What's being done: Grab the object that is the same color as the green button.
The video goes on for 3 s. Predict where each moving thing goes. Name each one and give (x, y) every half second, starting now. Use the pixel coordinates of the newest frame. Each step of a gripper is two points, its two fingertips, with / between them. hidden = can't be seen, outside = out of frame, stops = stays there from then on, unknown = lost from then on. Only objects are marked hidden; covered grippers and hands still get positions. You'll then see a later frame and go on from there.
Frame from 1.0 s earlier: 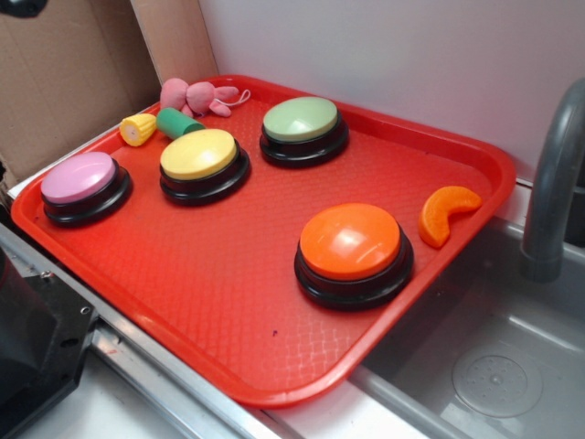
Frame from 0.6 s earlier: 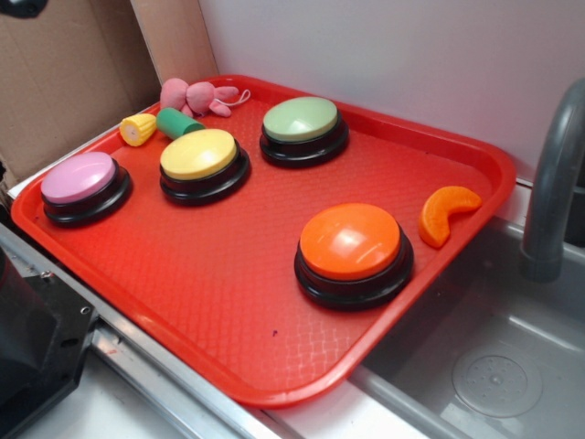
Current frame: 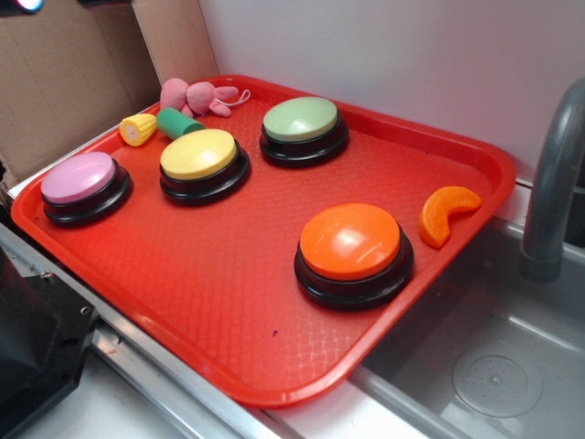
green cylinder: (180, 126) (180, 126) (180, 126) (181, 126) (185, 124) (182, 114) (169, 76)
robot's right gripper: (44, 22)/(118, 15) (106, 67)/(175, 52) (128, 108)/(188, 90) (157, 131)/(210, 115) (171, 138)/(212, 123) (166, 138)/(208, 131) (165, 66)/(208, 64)

